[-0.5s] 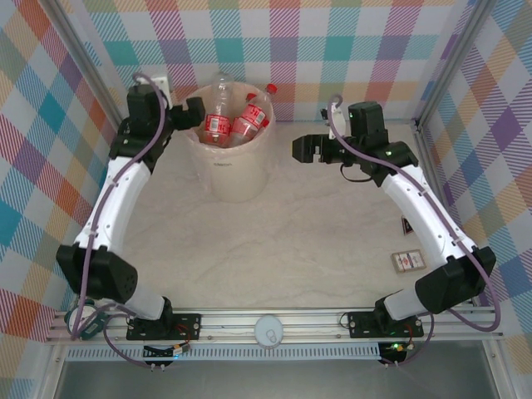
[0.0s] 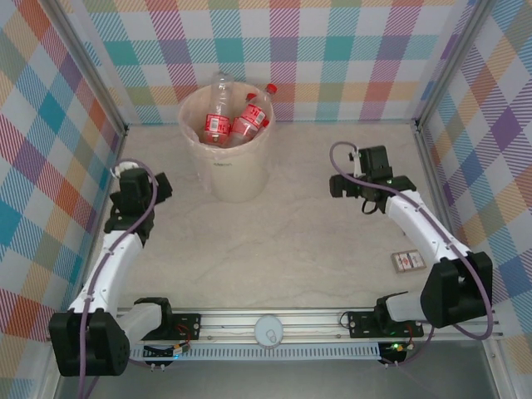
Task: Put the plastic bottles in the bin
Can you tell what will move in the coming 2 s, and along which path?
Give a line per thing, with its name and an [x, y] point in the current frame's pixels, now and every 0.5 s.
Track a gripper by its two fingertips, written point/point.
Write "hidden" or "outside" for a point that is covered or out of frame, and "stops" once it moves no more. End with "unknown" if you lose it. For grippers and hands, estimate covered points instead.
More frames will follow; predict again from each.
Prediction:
robot's left gripper: [123, 191]/[155, 180] [150, 205]/[178, 196] [160, 197]/[189, 193] stops
robot's right gripper: [337, 184]/[367, 181] [344, 201]/[372, 197] [343, 191]/[370, 188] [350, 194]/[376, 192] [349, 192]/[375, 190]

